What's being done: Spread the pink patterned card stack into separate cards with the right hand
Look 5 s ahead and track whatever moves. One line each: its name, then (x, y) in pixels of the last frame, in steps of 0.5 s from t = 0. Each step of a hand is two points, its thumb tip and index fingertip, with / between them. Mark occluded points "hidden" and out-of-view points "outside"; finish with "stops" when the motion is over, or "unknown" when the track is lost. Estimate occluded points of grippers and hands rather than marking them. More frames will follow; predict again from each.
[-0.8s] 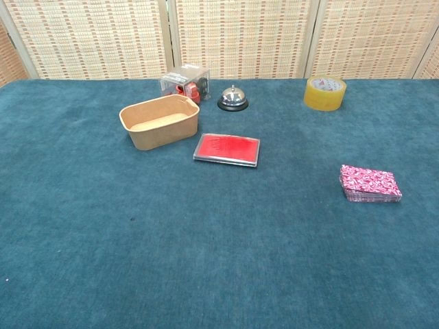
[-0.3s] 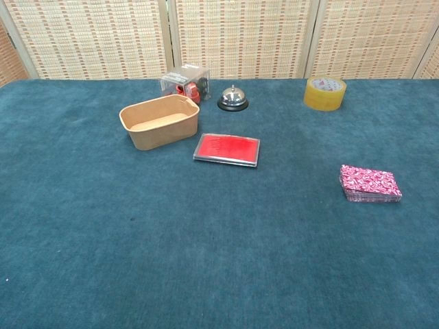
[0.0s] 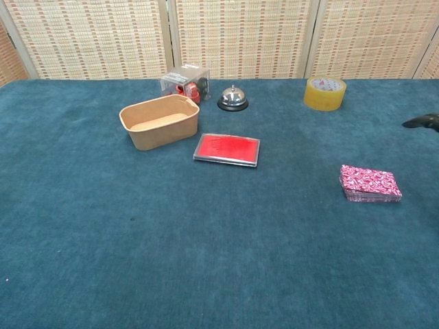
pink patterned card packet: (370, 181) (370, 181) (370, 181) (370, 181) (370, 181) (369, 181) (369, 178) (364, 172) (327, 195) (315, 212) (315, 217)
right robot hand: (438, 177)/(403, 125) (396, 195)/(363, 144) (378, 203)/(348, 158) (375, 200)/(350, 165) (373, 197)/(352, 168) (371, 196)/(353, 168) (370, 193)/(353, 165) (367, 187)/(348, 158) (331, 211)/(309, 179) (321, 229)/(288, 184) (340, 215)/(300, 160)

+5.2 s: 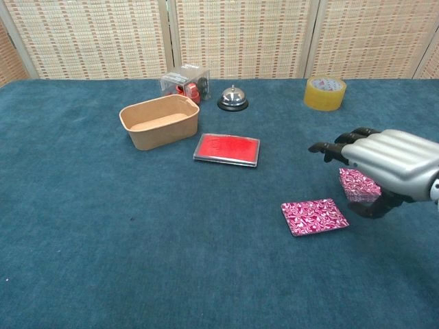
pink patterned card packet: (369, 184) (369, 184) (369, 184) (369, 184) (370, 185) (370, 185) (368, 182) (370, 193) (402, 247) (403, 254) (404, 256)
right robot hand: (348, 206)/(309, 149) (385, 188)/(354, 145) (380, 191)/(353, 153) (376, 199)/(350, 163) (375, 200)/(353, 171) (371, 198)/(353, 171) (369, 198)/(349, 167) (375, 212)/(344, 178) (414, 268)/(370, 230) (414, 274)/(357, 222) (420, 276)/(355, 214)

